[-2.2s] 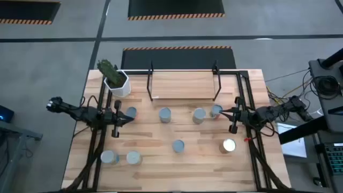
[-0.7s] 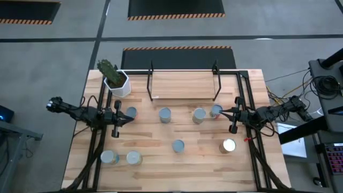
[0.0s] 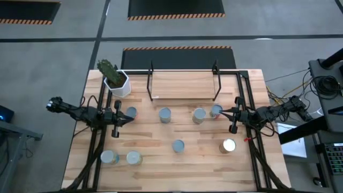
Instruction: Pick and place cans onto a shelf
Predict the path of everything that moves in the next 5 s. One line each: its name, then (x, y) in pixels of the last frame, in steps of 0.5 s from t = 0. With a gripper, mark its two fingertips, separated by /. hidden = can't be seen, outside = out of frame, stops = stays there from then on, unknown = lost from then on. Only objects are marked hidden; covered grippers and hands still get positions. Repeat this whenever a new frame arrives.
robot's left gripper: (134, 119)/(134, 119) (134, 119)/(134, 119) (134, 119)/(134, 119) (134, 119)/(134, 119) (134, 119)/(134, 119) (132, 117)/(132, 117) (122, 109)/(122, 109) (121, 107)/(121, 107) (146, 116)/(146, 116) (161, 125)/(161, 125) (168, 131)/(168, 131)
robot's right gripper: (218, 113)/(218, 113) (218, 113)/(218, 113) (218, 113)/(218, 113) (218, 113)/(218, 113) (218, 113)/(218, 113) (218, 113)/(218, 113) (220, 110)/(220, 110) (227, 103)/(228, 103) (235, 99)/(235, 99) (228, 99)/(228, 99) (222, 103)/(222, 103)

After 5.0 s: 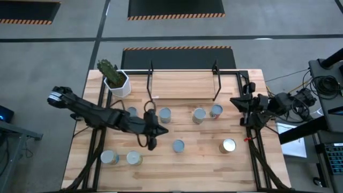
blue-labelled tin can: (165, 115) (165, 115) (165, 115) (165, 115) (165, 115) (165, 115) (165, 115) (165, 115) (167, 109) (169, 99) (172, 89)
robot's left gripper: (168, 131)/(168, 131) (168, 126)/(168, 126) (165, 114)/(168, 122) (165, 105)/(169, 117) (165, 107)/(169, 118) (165, 106)/(169, 117) (165, 105)/(169, 117) (165, 106)/(169, 117) (166, 107)/(169, 117) (174, 102)/(175, 114) (172, 80)/(175, 91)

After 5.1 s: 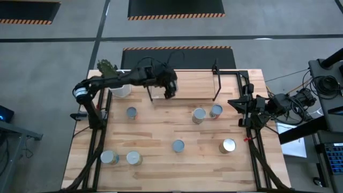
blue-labelled tin can: (172, 87) (169, 84) (168, 84) (167, 84) (167, 84) (168, 83) (167, 81) (165, 79) (164, 77) (162, 75) (162, 74)
robot's left gripper: (171, 77)/(175, 87) (168, 74)/(172, 84) (168, 73)/(173, 84) (170, 78)/(173, 88) (169, 80)/(169, 81) (172, 78)/(172, 78) (168, 81)/(168, 81) (163, 77)/(163, 77) (163, 76)/(163, 76) (161, 73)/(161, 73) (161, 71)/(161, 71)

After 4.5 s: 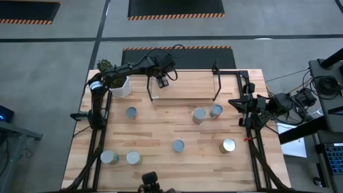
robot's left gripper: (161, 73)/(161, 73) (161, 71)/(161, 71) (162, 69)/(162, 69) (168, 82)/(168, 82) (162, 76)/(162, 76) (160, 74)/(160, 74) (176, 96)/(176, 96) (170, 136)/(170, 136) (156, 128)/(156, 128) (146, 114)/(146, 114) (146, 113)/(146, 113)
robot's right gripper: (221, 105)/(221, 105) (221, 105)/(221, 105) (221, 105)/(221, 105) (221, 105)/(221, 105) (221, 105)/(221, 105) (221, 105)/(221, 105) (221, 105)/(221, 105) (221, 105)/(221, 105) (221, 103)/(221, 103) (205, 113)/(205, 113) (206, 122)/(206, 122)

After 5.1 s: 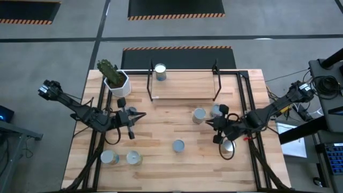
beige-labelled tin can: (199, 116) (199, 116) (199, 116) (199, 116) (198, 115) (181, 104) (174, 96) (170, 89) (168, 86) stops
robot's right gripper: (206, 122)/(206, 122) (205, 122)/(205, 121) (201, 119)/(204, 108) (198, 120)/(202, 108) (197, 118)/(200, 109) (181, 106)/(183, 96) (170, 91)/(170, 82) (170, 87)/(170, 79) (170, 87)/(171, 77) (181, 86)/(182, 79) (176, 86)/(176, 86)

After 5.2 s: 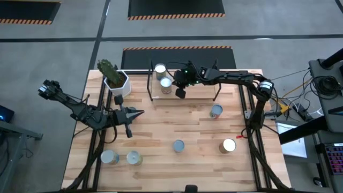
beige-labelled tin can: (166, 85) (165, 85) (163, 85) (162, 84) (161, 83) stops
robot's left gripper: (144, 111)/(144, 111) (144, 111)/(144, 111) (144, 111)/(144, 111) (144, 111)/(144, 111) (144, 111)/(144, 111) (144, 111)/(144, 111) (144, 111)/(144, 111) (144, 111)/(144, 111) (148, 122)/(148, 122) (145, 148)/(145, 148) (139, 158)/(140, 159)
robot's right gripper: (172, 83)/(172, 83) (174, 87)/(174, 87) (170, 87)/(170, 87) (167, 89)/(167, 89) (166, 87)/(166, 87) (167, 83)/(167, 83) (166, 81)/(166, 81) (171, 92)/(171, 92) (187, 126)/(187, 126) (194, 129)/(194, 129) (195, 126)/(195, 126)

